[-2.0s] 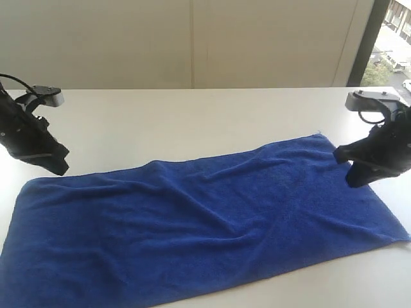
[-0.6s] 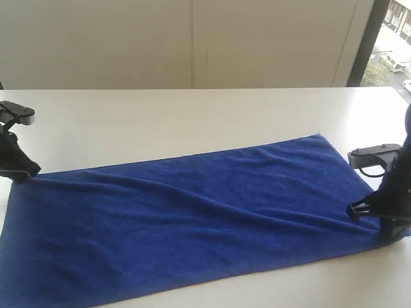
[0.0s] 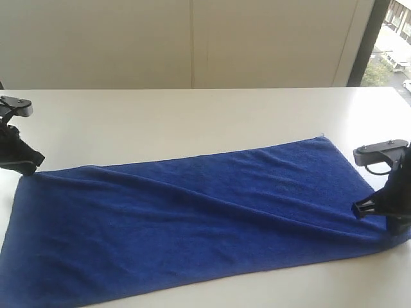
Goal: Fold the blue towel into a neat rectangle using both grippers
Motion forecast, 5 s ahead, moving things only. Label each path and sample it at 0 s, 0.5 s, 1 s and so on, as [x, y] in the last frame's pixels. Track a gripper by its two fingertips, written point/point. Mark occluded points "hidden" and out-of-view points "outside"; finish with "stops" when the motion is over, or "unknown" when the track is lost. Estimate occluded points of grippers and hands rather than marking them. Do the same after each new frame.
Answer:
robot's left gripper: [33, 156]/[35, 156] [40, 137]/[42, 137] [42, 205]/[45, 205] [31, 250]/[34, 249] [6, 273]/[8, 273] [8, 268]/[11, 268] [12, 271]/[15, 271] [10, 286]/[13, 286] [9, 287]/[11, 287] [38, 180]/[41, 180] [51, 160]/[53, 160]
robot's right gripper: [391, 230]/[391, 230] [371, 178]/[371, 178] [328, 142]/[328, 142] [320, 140]/[320, 140] [319, 139]/[319, 139] [319, 139]/[319, 139] [321, 139]/[321, 139] [322, 135]/[322, 135] [323, 132]/[323, 132] [328, 112]/[328, 112] [346, 94]/[347, 94]

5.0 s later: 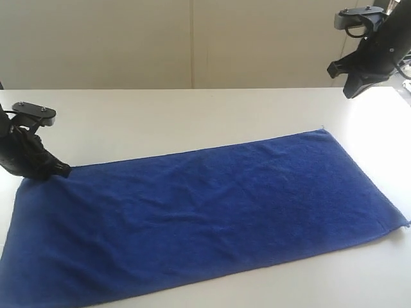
blue towel: [191, 212] [187, 212] [187, 212] [210, 214] [228, 218] [233, 221] [230, 220] [216, 219] [208, 218] stops
robot's left gripper: [51, 160]/[53, 160] [38, 135]/[40, 135] outside outside [14, 80]/[16, 80] [26, 78]/[28, 78] [89, 168]/[91, 168] [62, 173]/[64, 173] [57, 169]/[59, 169] [6, 45]/[8, 45] outside
robot's right gripper: [346, 94]/[347, 94] [337, 138]/[337, 138] [334, 174]/[334, 174] [366, 190]/[366, 190] [406, 219]/[406, 219] outside outside outside outside [361, 155]/[361, 155] [347, 155]/[347, 155]

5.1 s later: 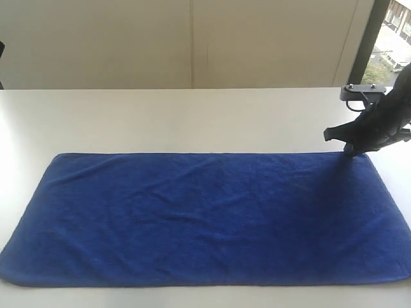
robot's right gripper: [348, 154]/[348, 154] [345, 147]/[345, 147] [347, 135]/[356, 135] [359, 170]/[386, 171] [362, 185]/[388, 184] [363, 189]/[388, 188] [367, 190]/[387, 189] [371, 197]/[397, 197] [373, 199]/[385, 198] [386, 195]/[389, 195] [339, 170]/[342, 169]

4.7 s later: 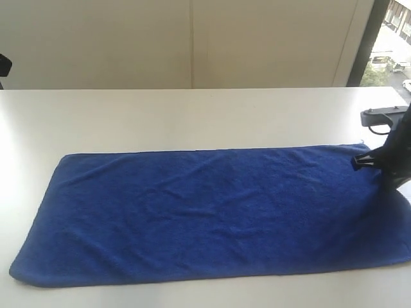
blue towel: [213, 213] [193, 215] [166, 216] [140, 216] [128, 216] [124, 216] [120, 216] [120, 216] [186, 212] [248, 202] [252, 201]
robot's left gripper: outside outside outside outside outside outside outside outside outside [5, 54]/[7, 55] [33, 76]/[35, 76]
robot's right gripper: [382, 187]/[386, 187] [298, 162]/[301, 162] [204, 165]/[207, 164] [110, 168]/[113, 167] [57, 163]/[58, 163] [31, 184]/[67, 170] [151, 145]/[157, 142] [185, 196]/[185, 196] [236, 194]/[236, 194] [304, 181]/[305, 181] [274, 154]/[280, 150]

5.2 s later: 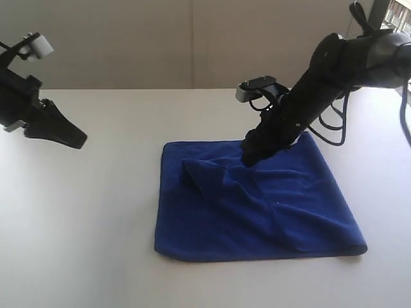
blue towel: [252, 201] [252, 201] [252, 200] [254, 198] [257, 193] [258, 192] [258, 192] [258, 191] [258, 191] [258, 191] [261, 188]
robot's left gripper: [80, 123]/[81, 123] [95, 129]/[96, 129] [94, 122]/[95, 123] [115, 128]/[119, 136] [169, 141]/[179, 154] [172, 157]/[184, 169] [177, 152]/[189, 138] [193, 176]/[202, 155] [199, 174]/[207, 152] [198, 180]/[207, 158] [200, 178]/[207, 161]
robot's right gripper: [244, 163]/[260, 155] [238, 167]/[253, 161] [243, 168]/[243, 168] [273, 128]/[274, 128] [289, 100]/[289, 100] [295, 99]/[296, 99] [294, 95]/[295, 95] [294, 94]/[294, 94] [292, 94]/[293, 94] [292, 94]/[293, 93] [296, 73]/[296, 73]

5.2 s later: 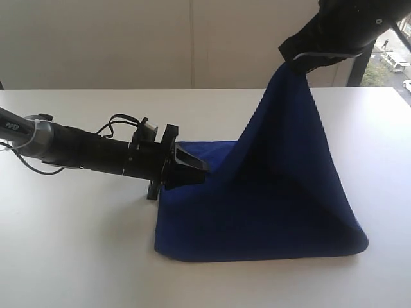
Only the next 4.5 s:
blue towel: [263, 186] [263, 185] [263, 183] [263, 183] [263, 183] [258, 185] [251, 192] [248, 199] [244, 199] [241, 200]
robot's left gripper: [201, 176]/[207, 162] [185, 138]/[192, 133] [210, 157]/[211, 177] [223, 168]/[227, 189] [226, 160]/[232, 177] [207, 149]/[208, 152] [177, 101]/[178, 103] [171, 96]/[172, 98] [159, 107]/[160, 109] [160, 115]/[161, 117]
robot's right gripper: [293, 69]/[294, 68] [292, 62]/[293, 62] [292, 58]/[292, 58] [291, 57]/[292, 57] [291, 57]/[292, 57] [288, 70]/[289, 69] [239, 105]/[240, 105] [197, 147]/[198, 147] [163, 190]/[164, 190] [161, 204]/[162, 204]

